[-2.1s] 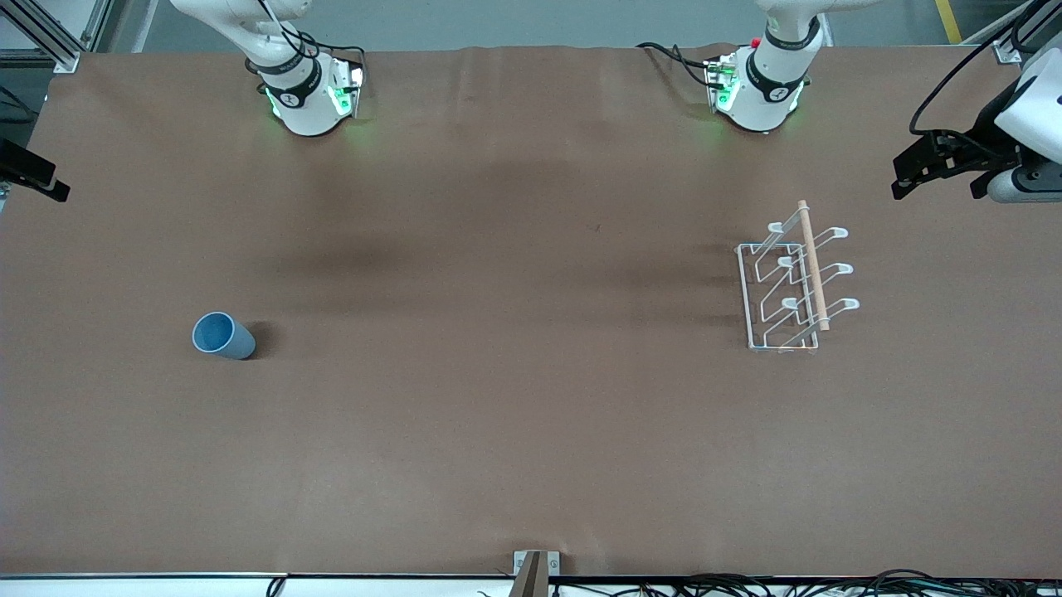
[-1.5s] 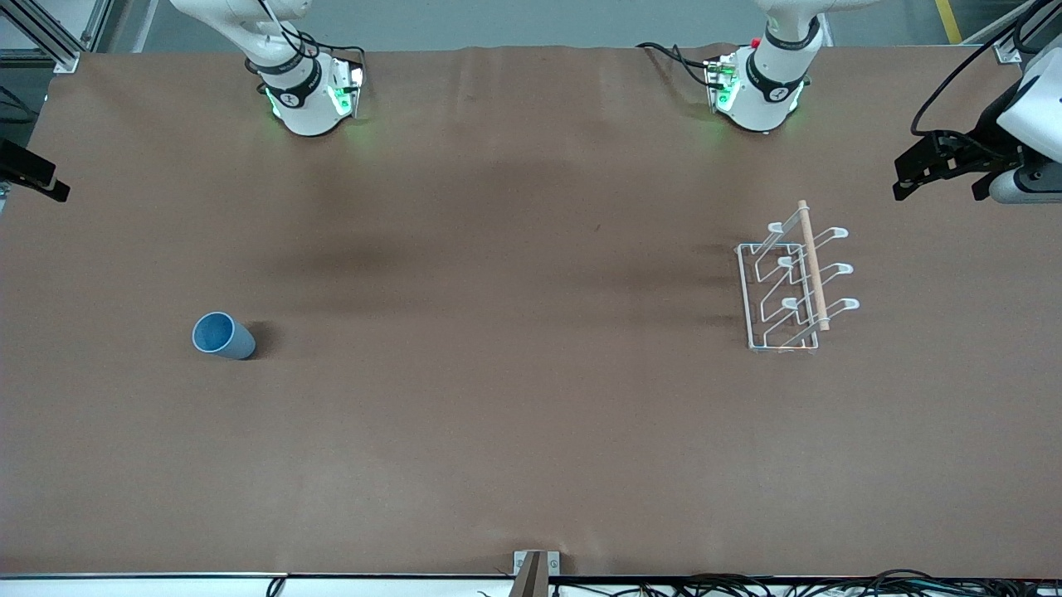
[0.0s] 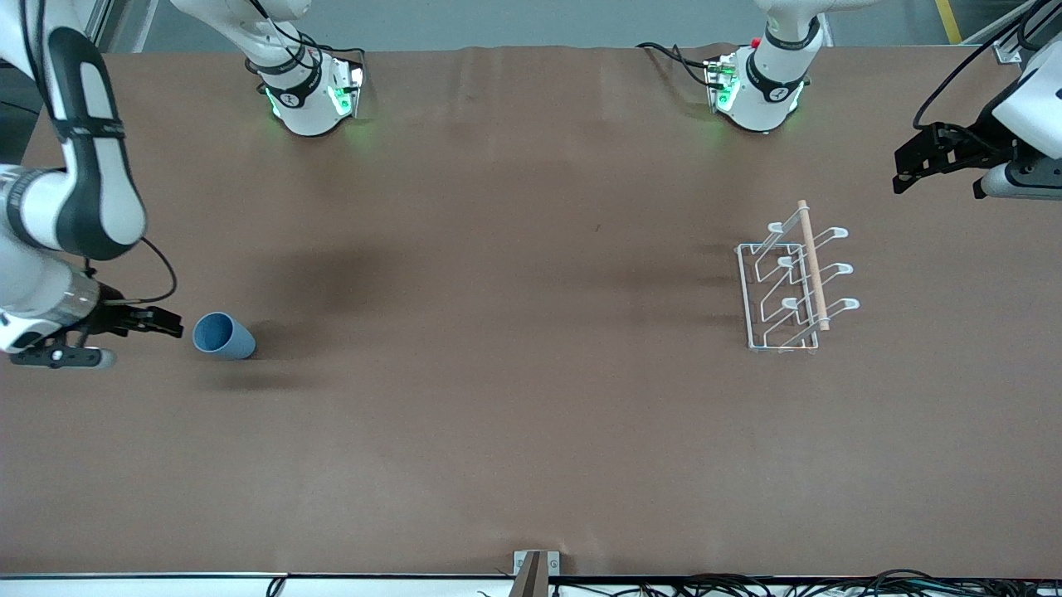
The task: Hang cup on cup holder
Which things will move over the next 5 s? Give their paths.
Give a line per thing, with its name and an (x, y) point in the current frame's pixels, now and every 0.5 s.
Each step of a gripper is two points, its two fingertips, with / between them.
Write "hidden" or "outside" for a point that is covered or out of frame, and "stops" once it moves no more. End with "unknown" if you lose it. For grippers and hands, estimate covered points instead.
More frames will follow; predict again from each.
blue cup: (224, 337) (224, 337) (224, 337) (224, 325) (225, 298) (226, 271) (348, 241) (487, 196) (514, 180) stops
robot's left gripper: (898, 188)/(972, 193) (898, 189)/(972, 193) (893, 197)/(967, 203) (889, 198)/(964, 204) (880, 196)/(952, 204) (785, 181)/(853, 203) (638, 133)/(694, 173) (535, 107)/(579, 160) (524, 127)/(555, 182) (517, 149)/(541, 202) (509, 164)/(528, 211)
robot's right gripper: (128, 331)/(177, 332) (169, 334)/(215, 334) (192, 336)/(216, 336) (204, 338)/(206, 338) (182, 328)/(185, 328) (189, 272)/(192, 272) (327, 243)/(328, 243) (467, 194)/(470, 194) (504, 172)/(507, 172) stops

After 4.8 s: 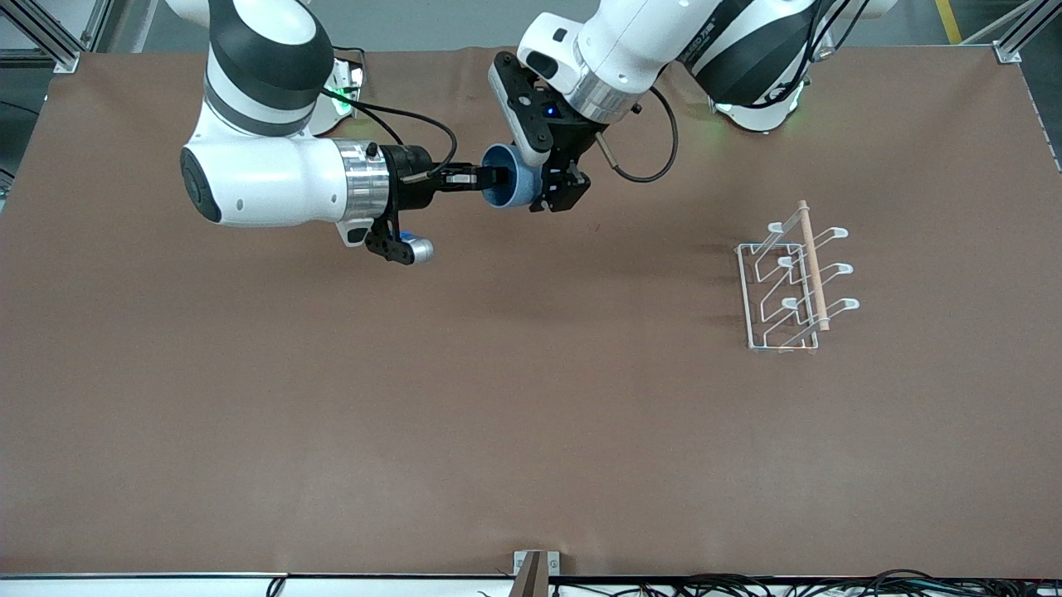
blue cup: (519, 176) (521, 178) (546, 192) (625, 221) (752, 240) (839, 282) (832, 287) (824, 292) (811, 298) (798, 304) (784, 309)
robot's left gripper: (511, 157)/(533, 208) (509, 167)/(527, 212) (531, 176)/(549, 221) (620, 208)/(643, 250) (745, 226)/(766, 266) (834, 278)/(853, 318) (860, 270)/(872, 312) (833, 275)/(838, 317) (823, 282)/(827, 322) (815, 283)/(819, 323) (812, 280)/(823, 326)
robot's right gripper: (504, 174)/(507, 174) (505, 176)/(507, 176) (492, 175)/(513, 178) (374, 178)/(416, 183) (163, 199)/(215, 211) (36, 212)/(102, 219) (49, 221)/(113, 226) (24, 217)/(90, 223) stops

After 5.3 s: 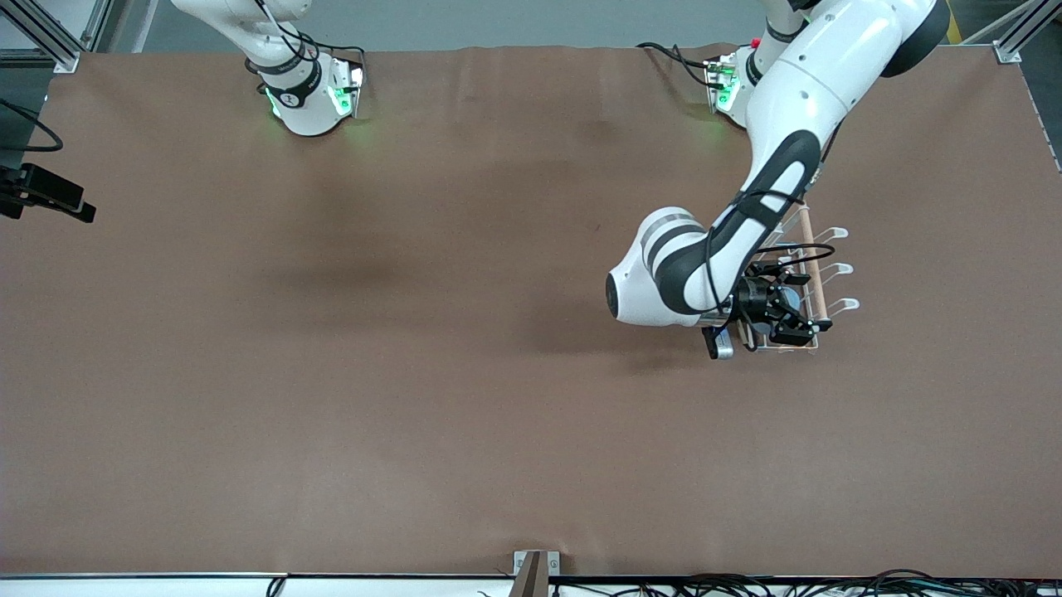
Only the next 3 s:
robot's left gripper: (811, 281)/(831, 324) (798, 262)/(840, 291) (800, 257)/(867, 274) (853, 245)/(933, 252) (903, 217)/(988, 218) (911, 184)/(986, 183) (894, 174)/(967, 174)

